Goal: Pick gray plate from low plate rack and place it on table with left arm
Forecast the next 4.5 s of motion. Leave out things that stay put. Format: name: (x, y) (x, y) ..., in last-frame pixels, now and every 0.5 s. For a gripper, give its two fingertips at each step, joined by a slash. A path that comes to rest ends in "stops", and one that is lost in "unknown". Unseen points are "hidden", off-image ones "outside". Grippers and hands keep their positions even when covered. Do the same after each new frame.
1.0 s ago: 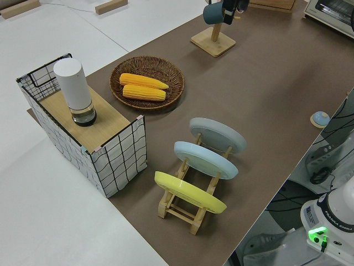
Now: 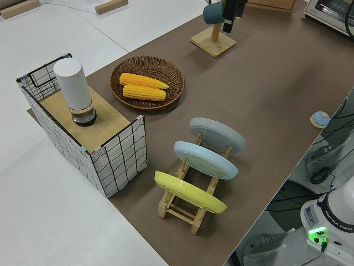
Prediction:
gray plate: (218, 136) (218, 136) (218, 136) (218, 136) (218, 136) (220, 125) (222, 112) (227, 112) (232, 115) (238, 117)
black robot gripper: (226, 32)/(238, 18) (218, 59)/(231, 50) (210, 87)/(225, 83) (212, 109)/(221, 104) (213, 130)/(217, 125) (215, 121)/(219, 116) (218, 107)/(221, 102) (221, 103)/(227, 95) (225, 101)/(234, 89) (228, 98)/(240, 84)

